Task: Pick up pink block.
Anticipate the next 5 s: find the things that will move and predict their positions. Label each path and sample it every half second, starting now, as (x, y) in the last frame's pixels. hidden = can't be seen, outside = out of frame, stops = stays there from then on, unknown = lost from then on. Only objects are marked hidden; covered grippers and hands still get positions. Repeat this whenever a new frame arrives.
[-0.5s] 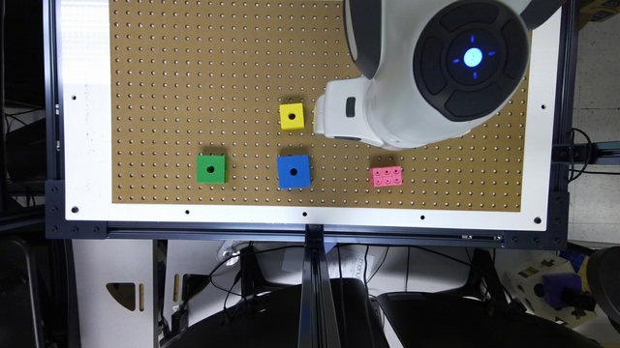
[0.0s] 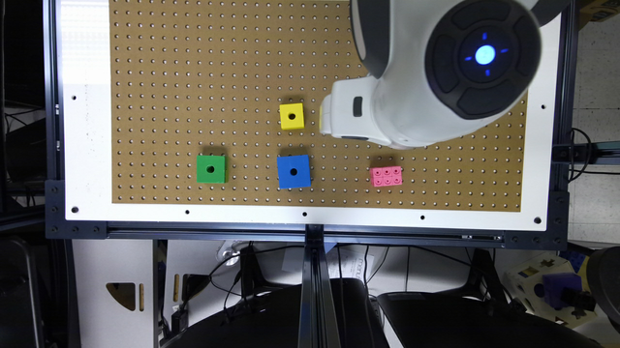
gripper: (372, 131) (391, 151) (389, 155) (390, 169) (385, 171) (383, 172) (386, 171) (388, 176) stops

